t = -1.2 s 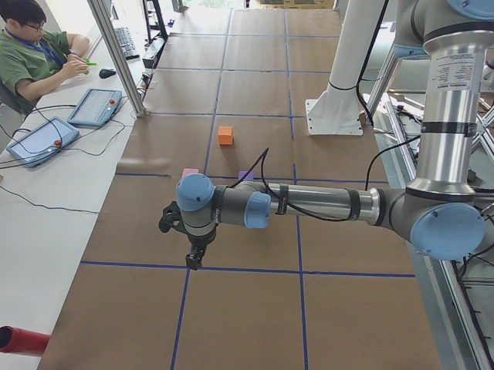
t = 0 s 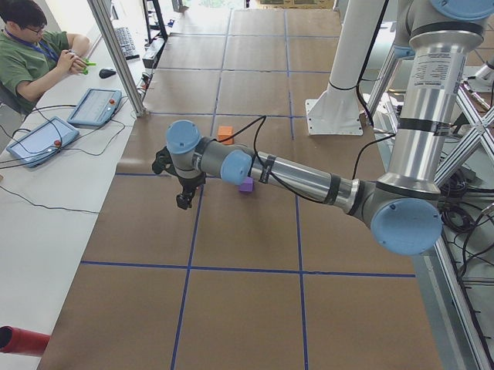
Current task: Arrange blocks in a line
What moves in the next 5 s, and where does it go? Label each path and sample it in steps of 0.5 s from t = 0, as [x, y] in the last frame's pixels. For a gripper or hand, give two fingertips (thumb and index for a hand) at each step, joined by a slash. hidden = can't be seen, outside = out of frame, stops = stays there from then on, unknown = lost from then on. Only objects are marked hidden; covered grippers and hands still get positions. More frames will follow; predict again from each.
orange block: [225, 136] [225, 136] [225, 136] [225, 136] [225, 136] [225, 136] [225, 137] [218, 154] [216, 167] [218, 178] [218, 180]
black robot gripper: [182, 209]/[188, 205] [190, 153]/[194, 151] [200, 146]/[204, 142] [211, 142]/[214, 137] [220, 141]/[223, 133] [221, 145]/[224, 137] [221, 143]/[223, 138] [211, 160]/[214, 155] [209, 173]/[212, 167] [209, 184]/[213, 178] [198, 199]/[206, 188]
hand on the left: [73, 55]/[81, 59] [73, 53]/[79, 58] [73, 53]/[80, 58] [74, 53]/[80, 59] [75, 53]/[81, 59] [73, 52]/[80, 59] [66, 47]/[77, 56] [70, 51]/[78, 58] [73, 53]/[79, 59] [74, 54]/[80, 60] [75, 56]/[81, 61]
hand on the right: [75, 59]/[86, 67] [76, 59]/[86, 66] [76, 60]/[85, 67] [76, 61]/[85, 68] [76, 62]/[84, 68] [76, 61]/[85, 68] [76, 60]/[85, 67] [76, 61]/[84, 67] [76, 61]/[84, 67] [76, 62]/[84, 68] [66, 53]/[72, 56]

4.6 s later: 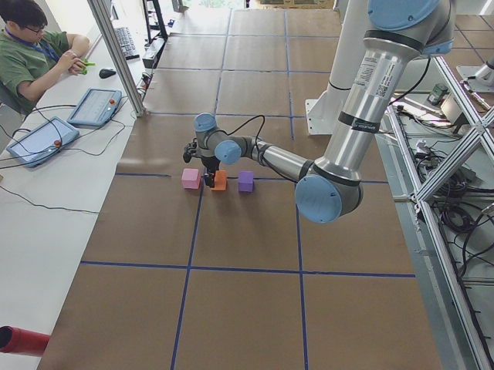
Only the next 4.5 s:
black robot gripper: [209, 187]/[213, 180] [195, 202]/[204, 190] [182, 217]/[195, 200] [175, 233]/[191, 214] [184, 251]/[196, 238] [193, 269]/[202, 262] [197, 276]/[204, 271] stops
hand on the left: [74, 54]/[80, 60] [76, 56]/[81, 62] [78, 58]/[83, 63] [79, 60]/[84, 64] stops
hand on the right: [76, 62]/[84, 68] [64, 51]/[69, 53] [53, 39]/[53, 38] [45, 29]/[42, 24] [44, 18]/[41, 14] [44, 8]/[39, 5] [44, 4]/[38, 1] [43, 3]/[37, 1] [42, 7]/[37, 3] [41, 13]/[36, 7]

